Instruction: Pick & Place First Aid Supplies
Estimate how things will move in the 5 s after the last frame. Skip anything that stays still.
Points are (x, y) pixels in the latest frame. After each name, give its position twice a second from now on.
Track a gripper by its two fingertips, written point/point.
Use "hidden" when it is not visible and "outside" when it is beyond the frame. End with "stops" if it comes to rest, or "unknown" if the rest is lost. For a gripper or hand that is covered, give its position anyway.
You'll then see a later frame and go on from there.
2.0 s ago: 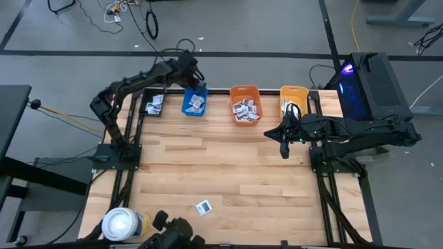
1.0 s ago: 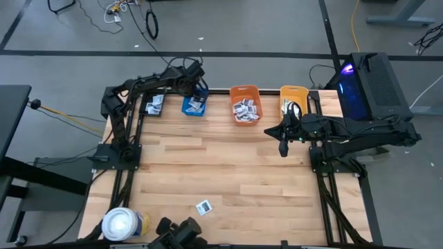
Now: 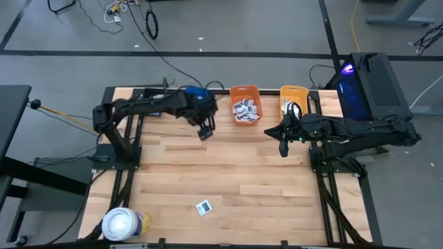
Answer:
robot's left gripper: (201, 118)/(207, 130) (202, 152)/(205, 167) (201, 173)/(200, 190) (206, 184)/(202, 201) (211, 195)/(204, 210) (211, 193)/(204, 207) (208, 195)/(201, 209) (208, 202)/(201, 213) (208, 202)/(205, 206) (207, 200)/(206, 203) (204, 194)/(202, 197)
robot's right gripper: (264, 132)/(264, 132) (264, 133)/(264, 132) (262, 133)/(262, 133) (256, 138)/(257, 138) (255, 141)/(255, 141) (255, 144)/(255, 144) (254, 142)/(254, 142) stops

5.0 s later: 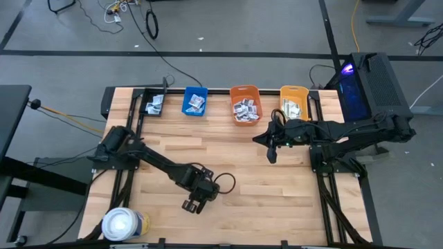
small white first aid packet: hidden hidden hidden (224, 112) (229, 105) (237, 94) (241, 93) (242, 99) (239, 106) stops
robot's left gripper: (204, 194)/(202, 197) (210, 174)/(209, 177) (213, 142)/(213, 145) (220, 118)/(220, 121) (229, 96)/(230, 98) (234, 93)/(235, 95) (240, 90)/(241, 92) (240, 96)/(242, 99) (239, 98)/(244, 105) (239, 102)/(241, 106) (235, 119)/(235, 119)
robot's right gripper: (253, 140)/(253, 140) (256, 143)/(256, 143) (263, 136)/(263, 135) (274, 125)/(274, 125) (279, 116)/(279, 115) (279, 116)/(279, 115) (278, 113)/(279, 112) (275, 111)/(275, 110) (273, 112)/(273, 111) (271, 113)/(271, 113) (267, 116)/(267, 116)

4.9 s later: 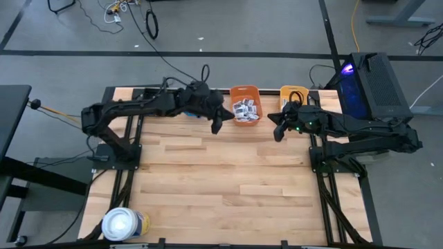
robot's left gripper: (235, 116)/(235, 117) (224, 133)/(224, 133) (197, 139)/(197, 139) (181, 143)/(181, 143) (182, 145)/(182, 145) (182, 145)/(182, 145) (179, 146)/(179, 146) (173, 152)/(173, 152) (171, 153)/(170, 153) stops

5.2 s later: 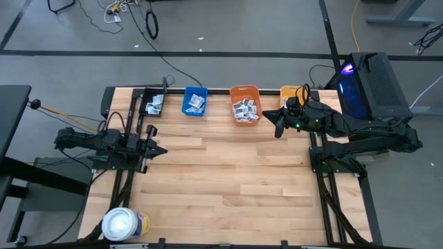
robot's right gripper: (262, 112)/(262, 112) (262, 112)/(262, 112) (262, 112)/(262, 112) (262, 112)/(262, 112) (262, 112)/(262, 112) (262, 112)/(262, 112) (262, 112)/(262, 112) (262, 112)/(262, 112) (262, 112)/(262, 112) (263, 114)/(263, 113) (274, 132)/(274, 131)

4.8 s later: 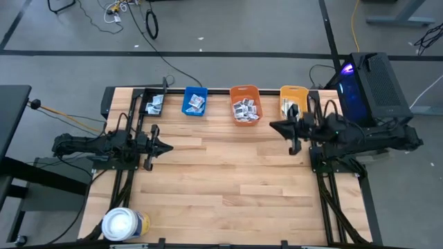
robot's right gripper: (269, 123)/(269, 122) (280, 134)/(280, 133) (286, 135)/(286, 135) (281, 138)/(281, 137) (279, 141)/(279, 140) (277, 145)/(277, 144) stops

